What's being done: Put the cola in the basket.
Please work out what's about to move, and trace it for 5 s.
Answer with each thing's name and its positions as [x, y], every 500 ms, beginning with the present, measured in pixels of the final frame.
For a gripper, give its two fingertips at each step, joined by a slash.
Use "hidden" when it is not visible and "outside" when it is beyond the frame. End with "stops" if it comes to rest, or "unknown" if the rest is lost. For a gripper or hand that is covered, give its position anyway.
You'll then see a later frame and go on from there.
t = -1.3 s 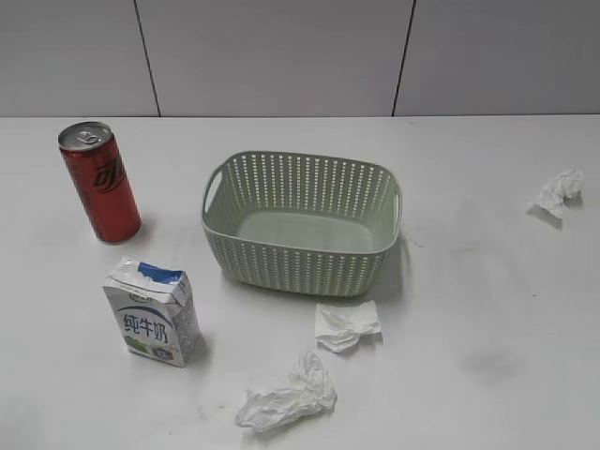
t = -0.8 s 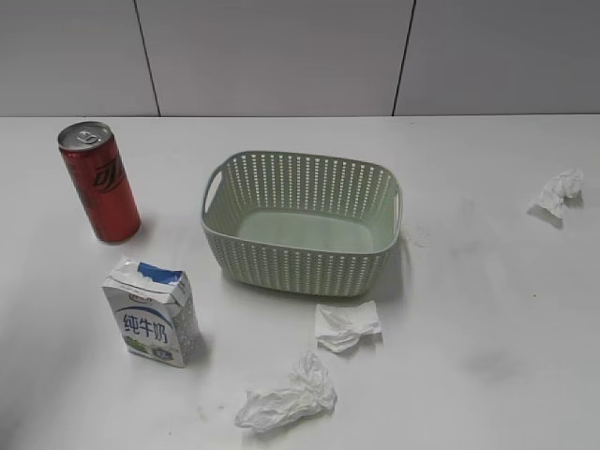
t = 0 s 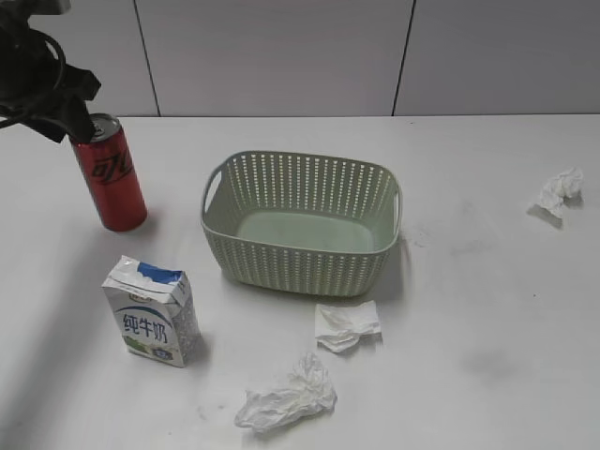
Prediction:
robot's left gripper: [64, 137]/[90, 140] [64, 118]/[64, 118] outside outside outside outside outside outside outside [54, 58]/[112, 69] [77, 97]/[129, 113]

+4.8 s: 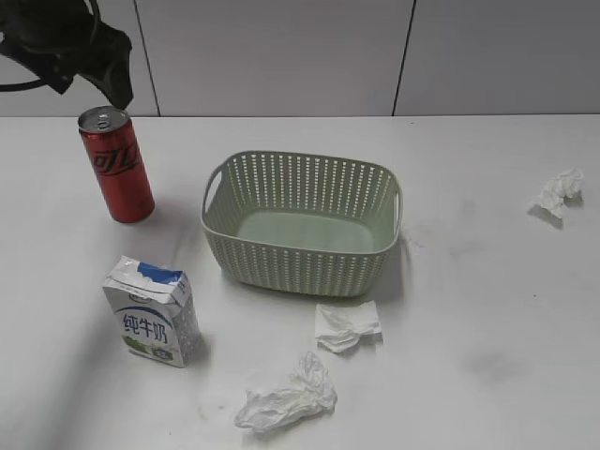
red cola can: [117, 164] [117, 164] [117, 164] [112, 160] [160, 119] [235, 88] [300, 158] [307, 199] stops
robot's left gripper: [70, 88]/[124, 104] [78, 110]/[129, 125] [95, 144]/[142, 158] [96, 144]/[134, 155] [78, 66]/[121, 85] [222, 31]/[265, 57] [290, 133]/[326, 158] [297, 177]/[329, 202] [295, 113]/[340, 142] [109, 6]/[162, 23] outside

